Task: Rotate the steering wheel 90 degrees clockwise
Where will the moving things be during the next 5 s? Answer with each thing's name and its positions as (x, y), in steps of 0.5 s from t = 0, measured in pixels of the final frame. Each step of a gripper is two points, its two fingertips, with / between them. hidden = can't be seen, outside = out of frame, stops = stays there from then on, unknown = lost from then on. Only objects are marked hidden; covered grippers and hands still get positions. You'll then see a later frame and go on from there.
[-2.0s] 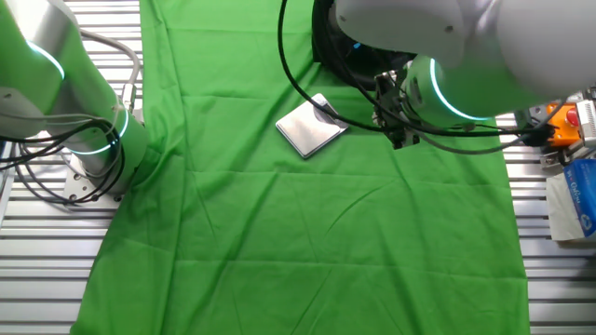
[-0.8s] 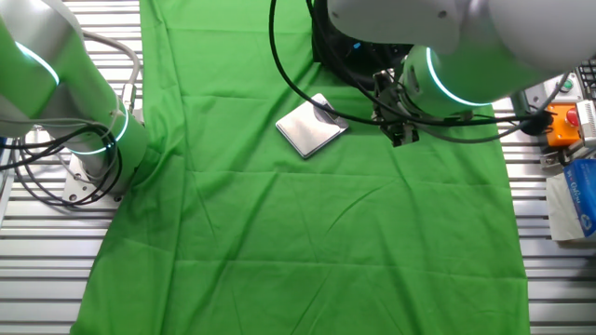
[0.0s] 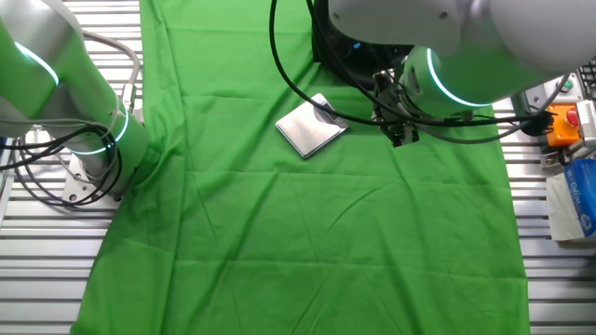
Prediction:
gripper: (379, 120)/(379, 120) (379, 120)/(379, 120) (379, 120)/(379, 120) (378, 125)/(378, 125) (384, 141)/(384, 141) (396, 138)/(396, 138) (393, 122)/(393, 122) (387, 117)/(387, 117) stops

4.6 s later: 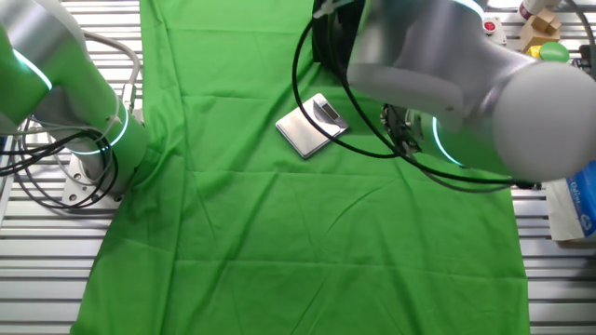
gripper: (387, 118)/(387, 118) (387, 119)/(387, 119) (388, 114)/(388, 114) (393, 86)/(393, 86) (384, 75)/(384, 75) (369, 68)/(369, 68) (363, 65)/(363, 65) stops

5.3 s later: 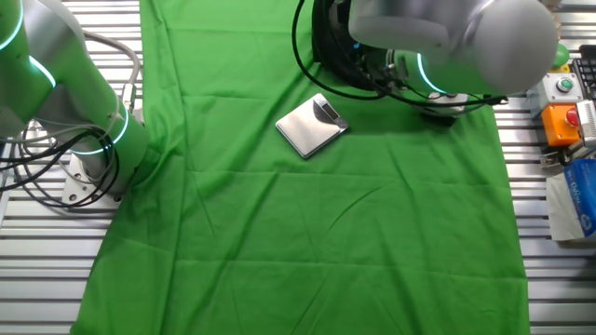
gripper: (360, 66)/(360, 66) (351, 66)/(351, 66) (348, 64)/(348, 64) (350, 57)/(350, 57) (346, 55)/(346, 55) (343, 44)/(343, 44) (342, 34)/(342, 34) (343, 27)/(343, 27) (350, 18)/(350, 18) (358, 12)/(358, 12) (358, 16)/(358, 16)

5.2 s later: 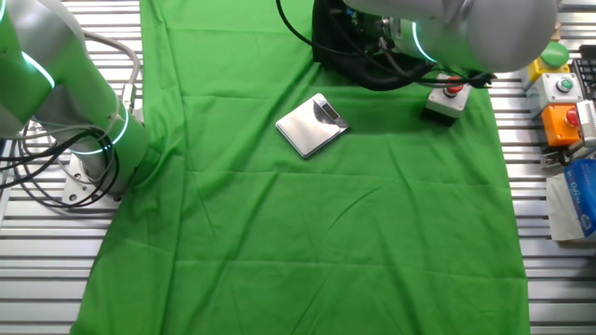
gripper: (356, 20)/(356, 20) (353, 25)/(353, 25) (350, 25)/(350, 25) (350, 25)/(350, 25) (350, 25)/(350, 25) (350, 25)/(350, 25) (348, 25)/(348, 25) (340, 24)/(340, 24) (339, 22)/(339, 22) (342, 15)/(342, 15) (345, 7)/(345, 7)

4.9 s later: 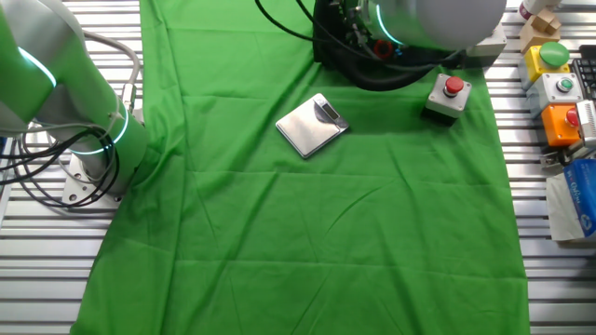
gripper: (344, 10)/(344, 10) (348, 1)/(348, 1) outside outside outside outside outside outside outside outside outside

